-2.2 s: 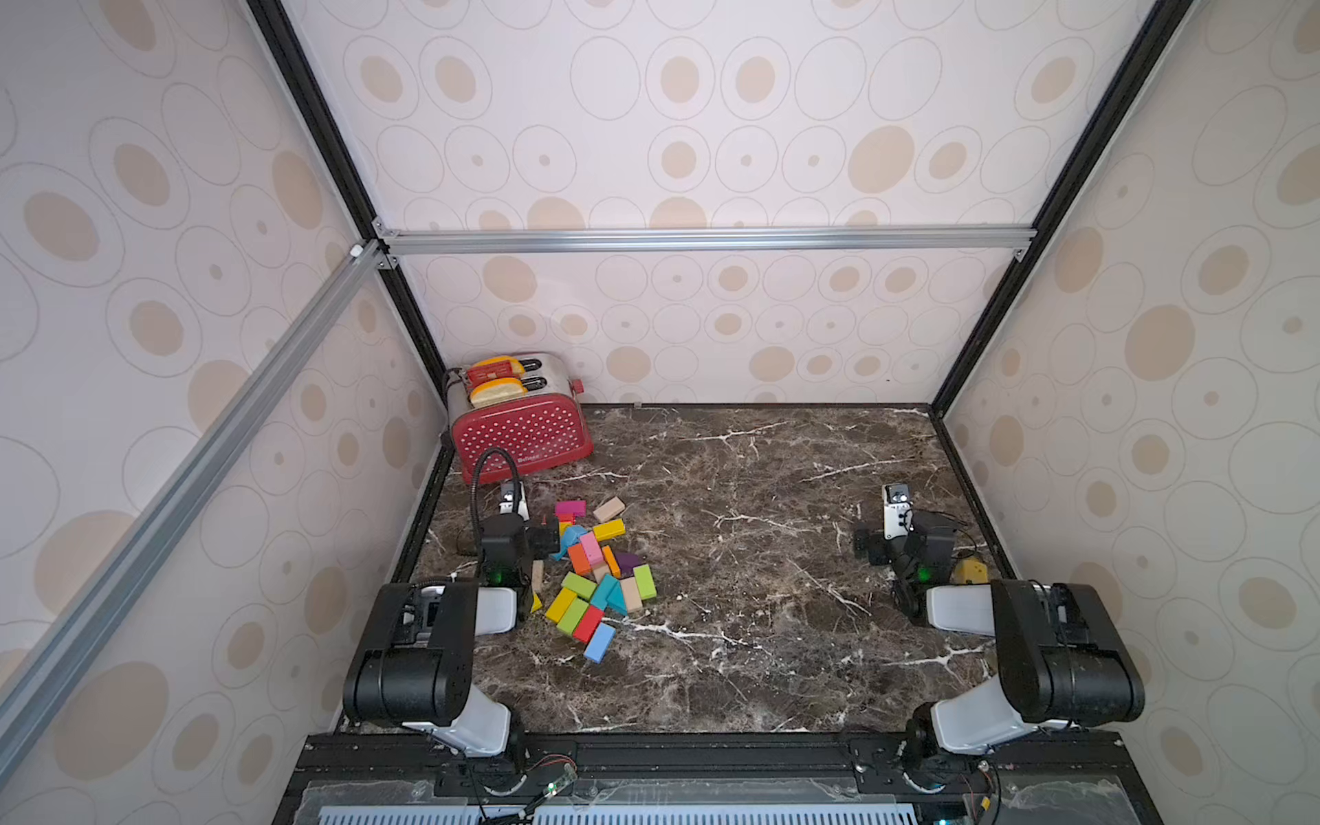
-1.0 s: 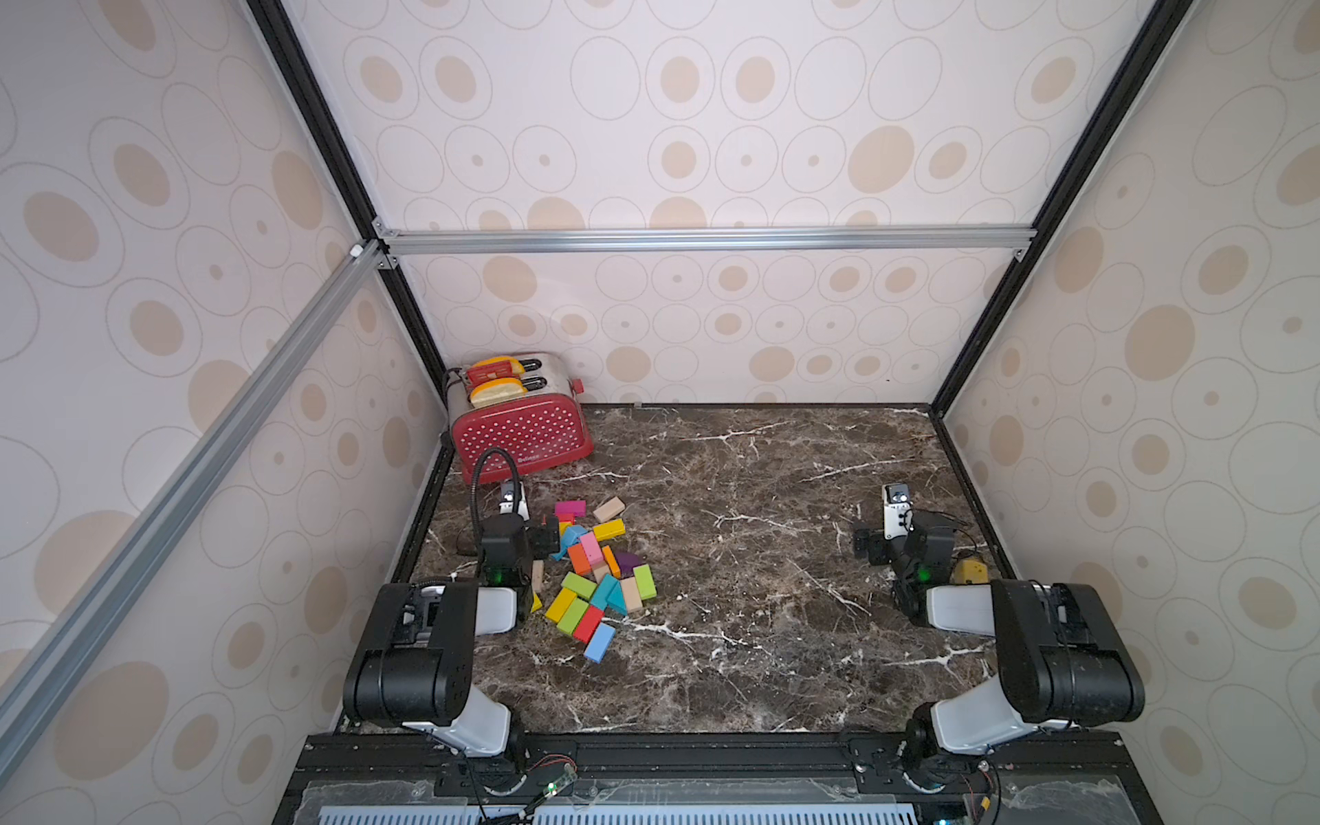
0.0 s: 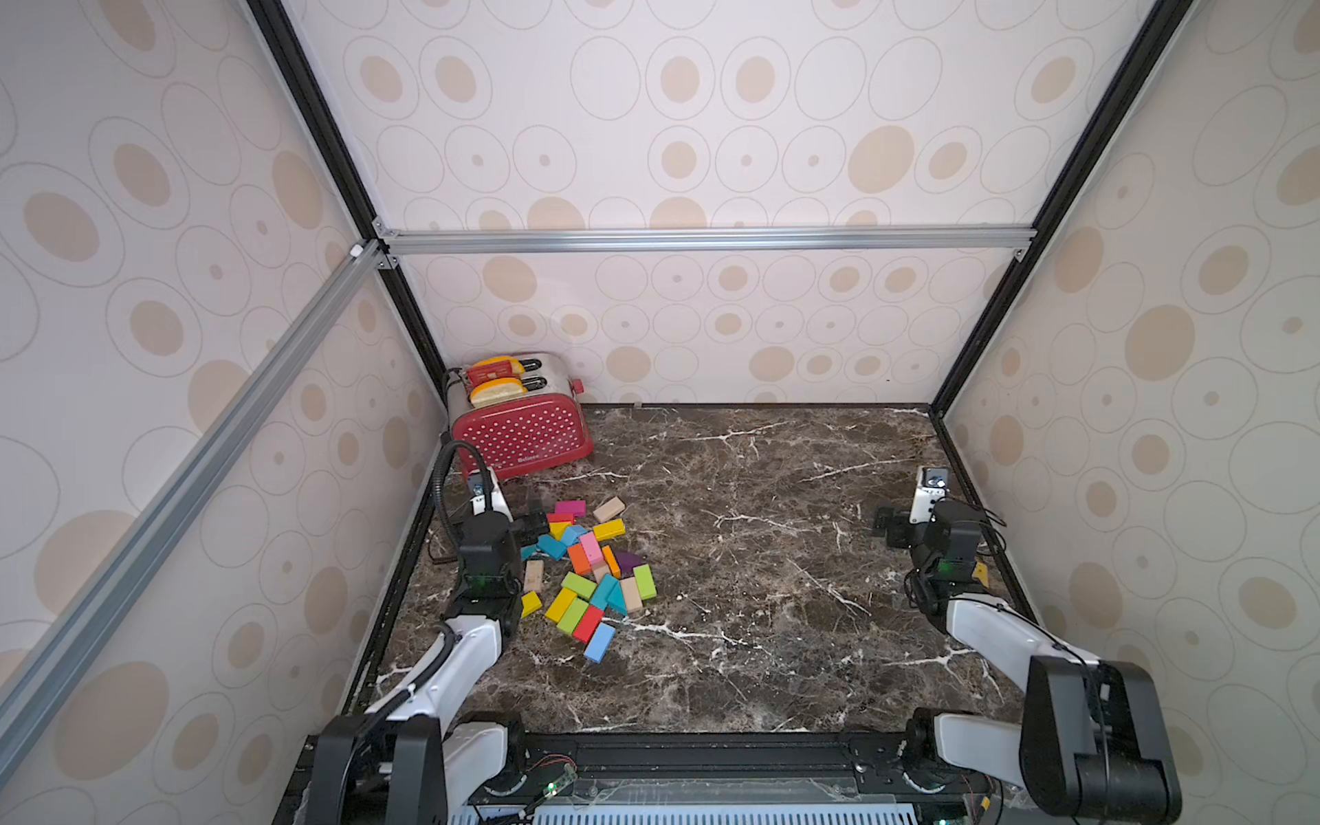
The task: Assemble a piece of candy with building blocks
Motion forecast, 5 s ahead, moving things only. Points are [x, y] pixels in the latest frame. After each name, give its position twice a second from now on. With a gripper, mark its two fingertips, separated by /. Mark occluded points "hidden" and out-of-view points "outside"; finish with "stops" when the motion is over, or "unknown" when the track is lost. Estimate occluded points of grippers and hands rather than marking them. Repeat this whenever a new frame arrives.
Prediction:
lime green rectangular block: [643, 582] [643, 582] [643, 582] hidden hidden hidden hidden hidden [786, 534] hidden [802, 528]
robot's left gripper: [477, 504]/[530, 489] [478, 500]/[524, 472] [476, 556]/[531, 538] [478, 558]/[533, 541] [478, 560]/[533, 542] [479, 560]/[533, 543] [479, 561]/[532, 544] [480, 561]/[533, 545] [484, 561]/[536, 546] stops
robot's right gripper: [886, 495]/[939, 506] [802, 481]/[842, 487] [662, 578]/[696, 565] [639, 588]/[670, 574] [641, 582]/[670, 568] [651, 580]/[669, 568] [656, 580]/[666, 570] [708, 546]/[717, 535] [780, 523]/[788, 508] [786, 533]/[793, 510] [795, 533]/[798, 508]

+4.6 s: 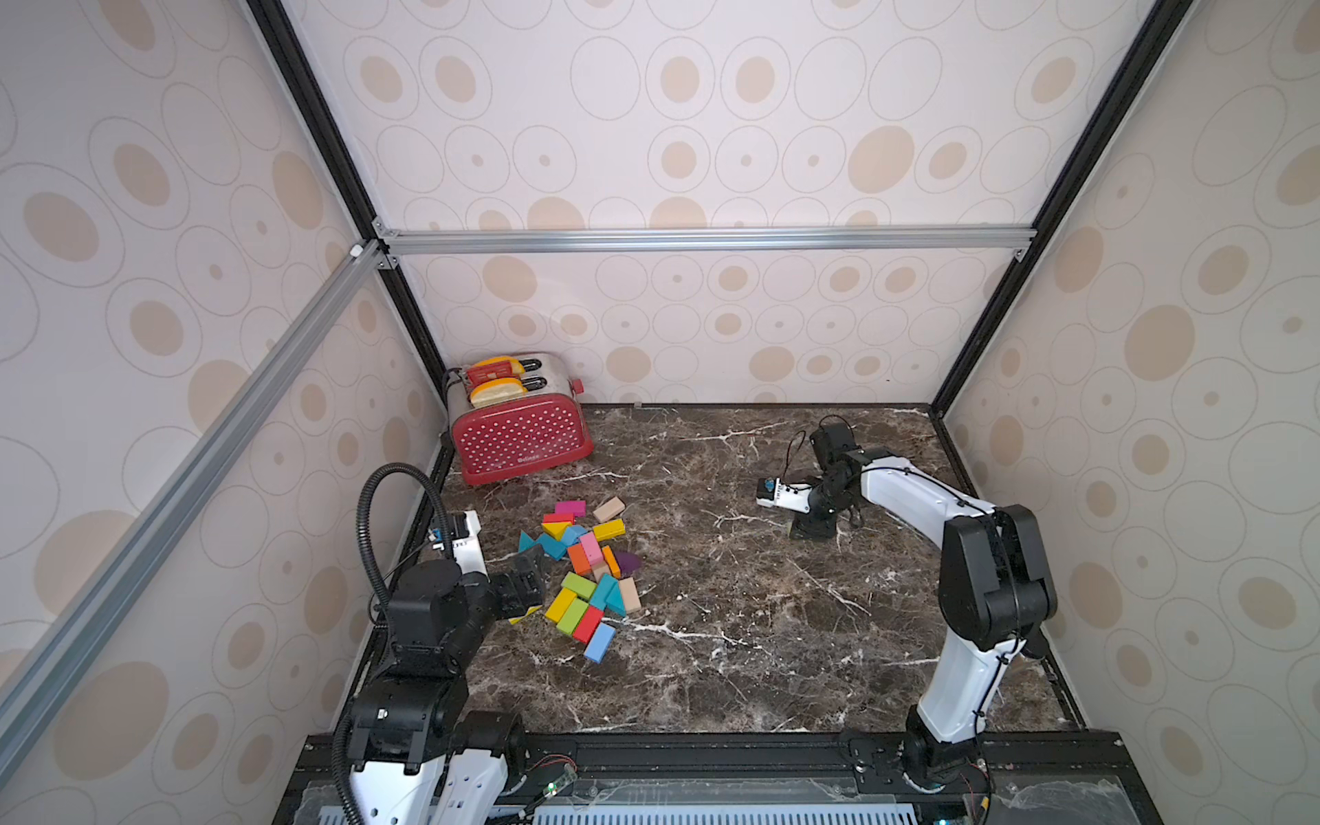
natural wood rectangular block: [631, 594] [631, 594] [631, 594] [631, 594] [631, 594] [631, 594] [631, 594] hidden hidden hidden [749, 536]
robot's right gripper: [791, 536]/[798, 513] [794, 534]/[798, 510] [799, 542]/[801, 523] [794, 535]/[795, 524] [784, 539]/[787, 513] [696, 525]/[722, 503] [630, 589]/[657, 569] [617, 597]/[643, 579] [623, 599]/[640, 586] [645, 602]/[654, 591] [730, 546]/[736, 536]

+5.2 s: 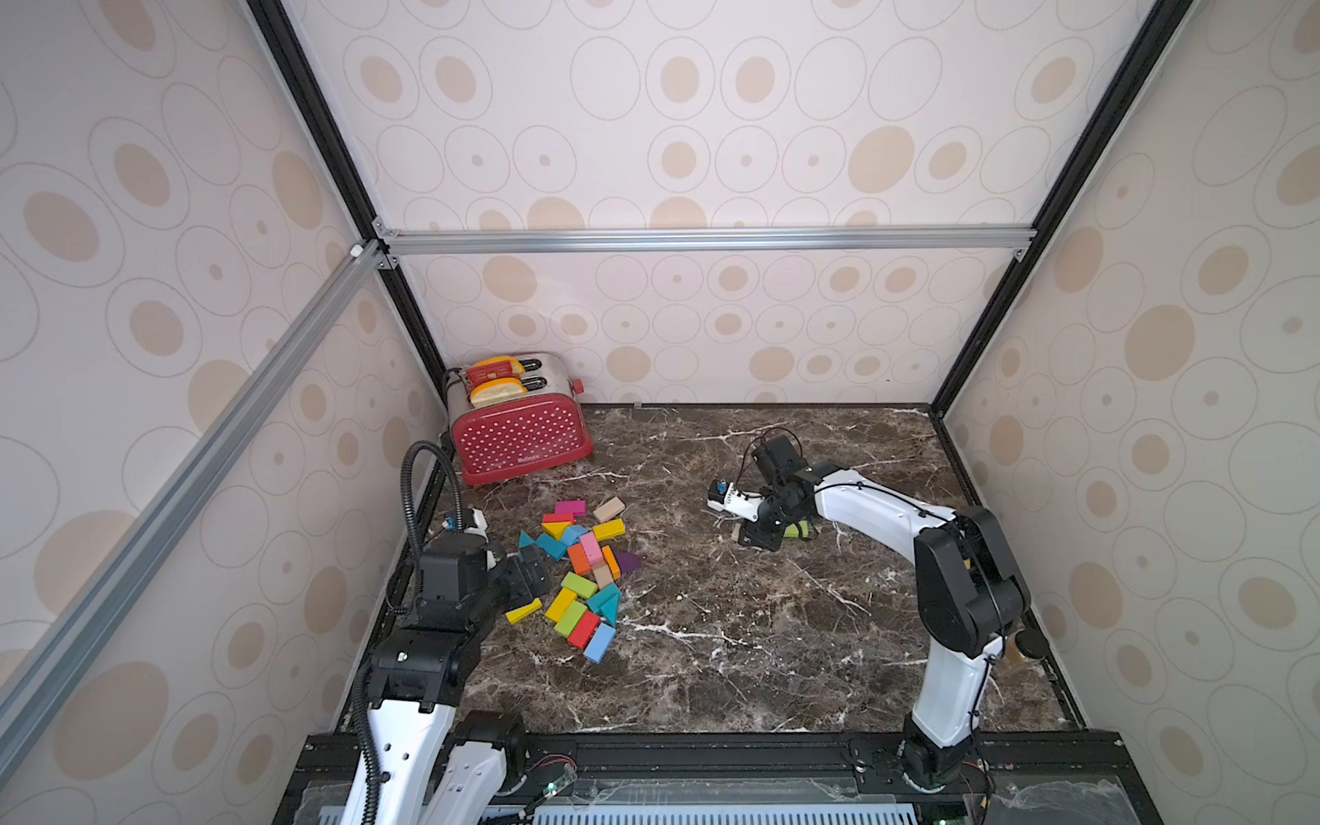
robot's left gripper: [492, 576]/[544, 552] [495, 577]/[546, 553] [496, 578]/[548, 554] [497, 578]/[548, 554] [497, 578]/[548, 554] [497, 578]/[548, 554] [497, 577]/[549, 553] [512, 577]/[555, 555] [567, 625]/[605, 614] [581, 642]/[613, 638] [589, 645]/[618, 642]
robot's right gripper: [740, 542]/[746, 531] [750, 540]/[752, 528] [754, 539]/[756, 527] [755, 537]/[757, 526] [756, 534]/[757, 523] [756, 534]/[758, 522] [753, 535]/[756, 514] [748, 479]/[767, 461] [770, 542]/[791, 532] [783, 568]/[805, 560] [780, 570]/[802, 563]

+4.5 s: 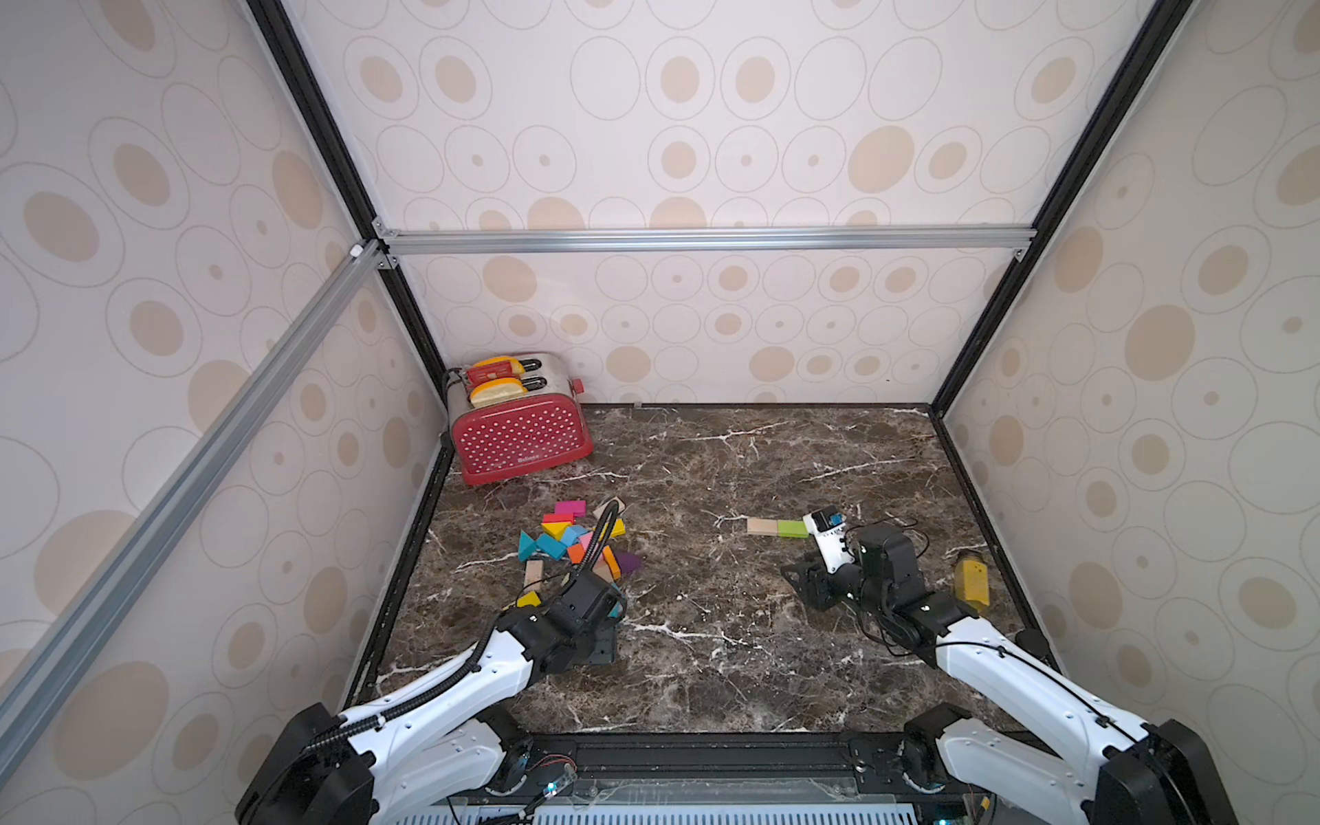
robot's left gripper: [581, 642]/[614, 638] [590, 644]/[619, 642] [594, 651]/[625, 651] [598, 650]/[620, 650] [617, 656]/[632, 659] [685, 597]/[699, 604] [711, 585]/[722, 595] [716, 573]/[726, 583] [733, 566]/[740, 578] [756, 555]/[760, 568] [757, 546]/[761, 565]
robot's right gripper: [783, 567]/[805, 560] [780, 570]/[802, 563] [779, 573]/[801, 566] [779, 573]/[801, 566] [780, 571]/[802, 565] [810, 552]/[838, 550] [835, 545]/[864, 548] stops

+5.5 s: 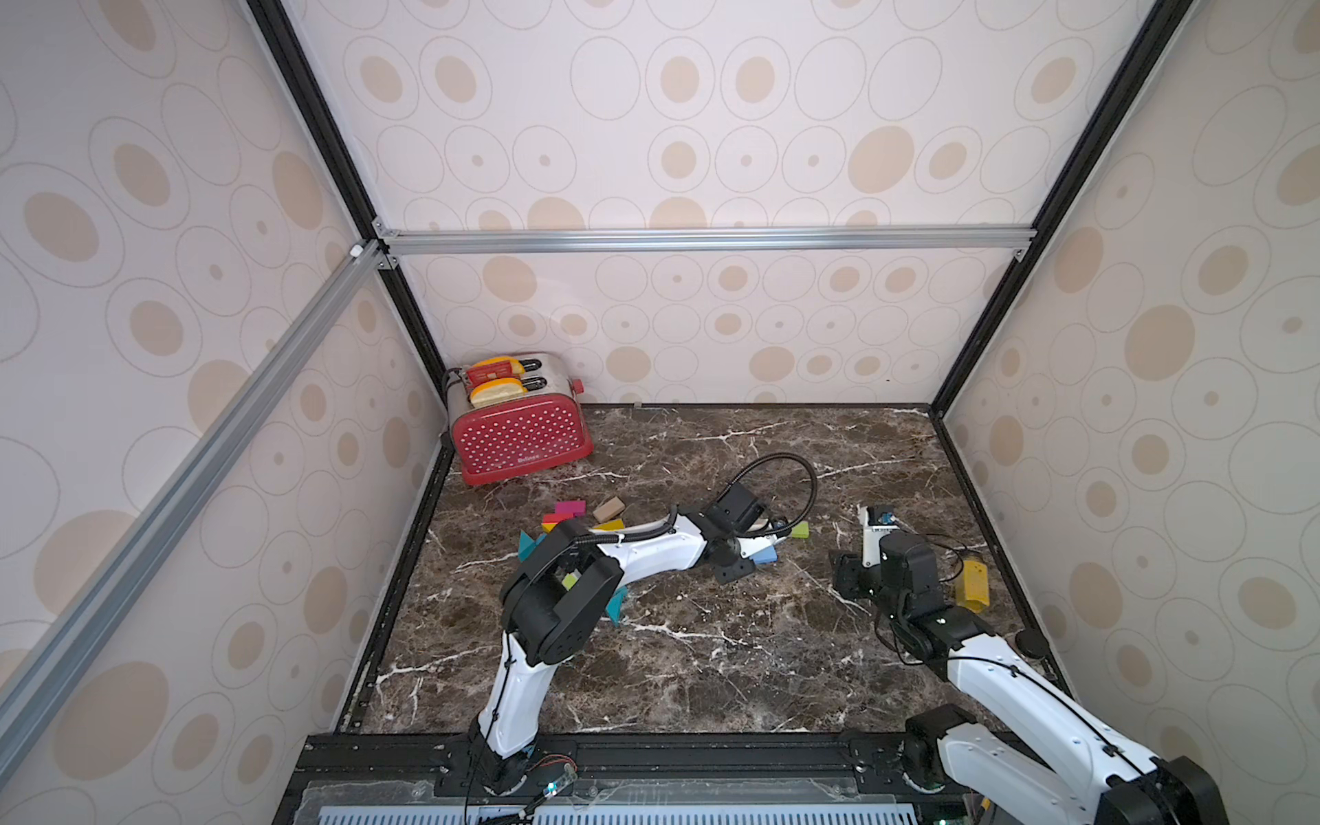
robot's left gripper: [733, 546]/[745, 569] [739, 556]/[754, 569] [744, 557]/[754, 565] [746, 552]/[756, 559] [740, 555]/[749, 561] [739, 556]/[748, 562] [747, 554]/[753, 559] [748, 551]/[753, 554] [746, 548]/[752, 552] [719, 543]/[730, 550] [577, 510]/[613, 512]
robot's right gripper: [833, 550]/[862, 553] [832, 551]/[861, 555] [831, 551]/[860, 554] [830, 552]/[858, 555] [809, 559]/[821, 560] [788, 558]/[794, 561] [779, 560]/[784, 561] [777, 553]/[782, 554] [775, 549]/[779, 551] [778, 543]/[793, 548] [684, 569]/[707, 563]

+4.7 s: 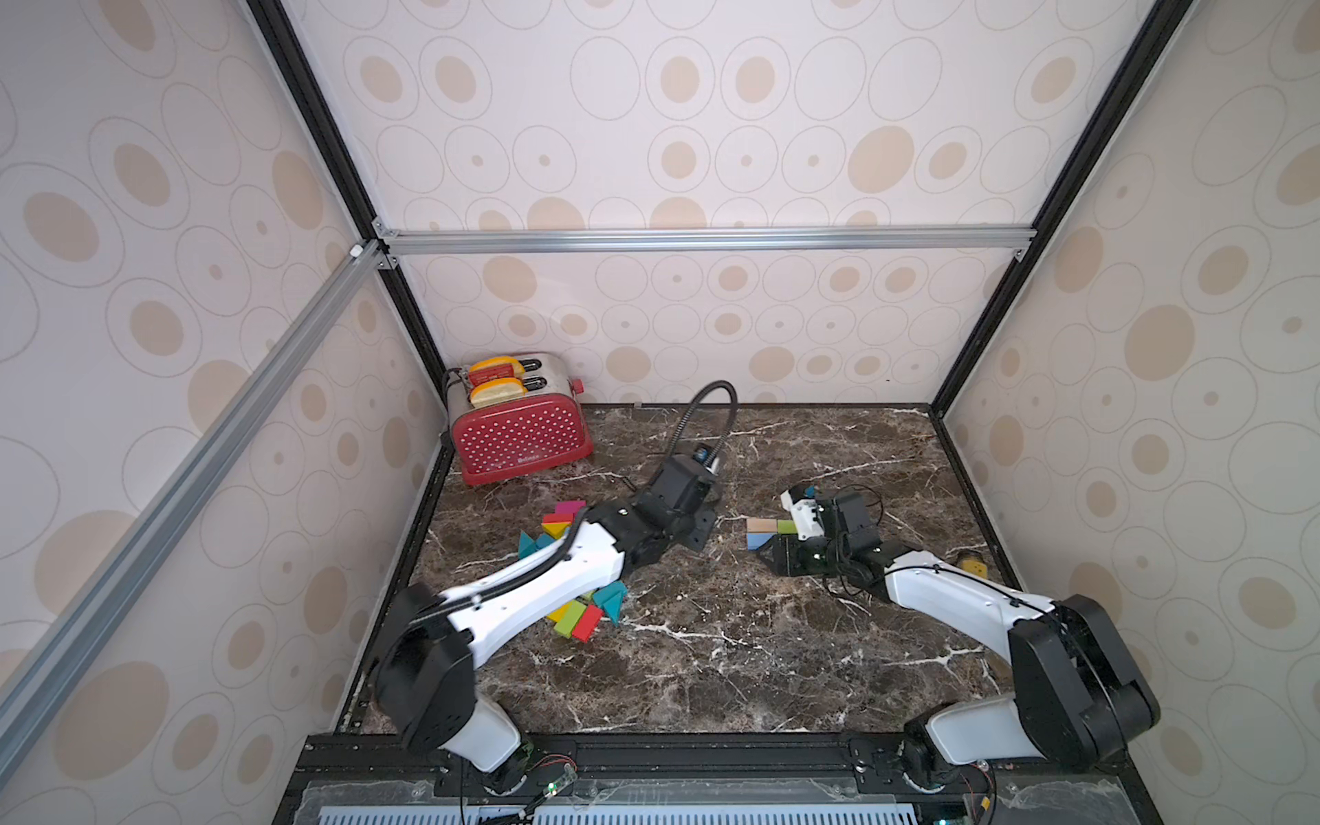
narrow orange block: hidden hidden [613, 565] [615, 567] [620, 571] [621, 571] [624, 573] [625, 573] [627, 573] [630, 573] [665, 567]
robot's left gripper: [685, 504]/[704, 511] [543, 537]/[583, 539] [518, 556]/[559, 556] stops
robot's right gripper: [758, 552]/[778, 554] [640, 572]/[665, 561] [604, 549]/[624, 537] [603, 559]/[617, 550] [609, 566]/[617, 561] [599, 553]/[612, 545] [605, 569]/[619, 560] [611, 567]/[622, 560] [613, 564]/[624, 557] stops

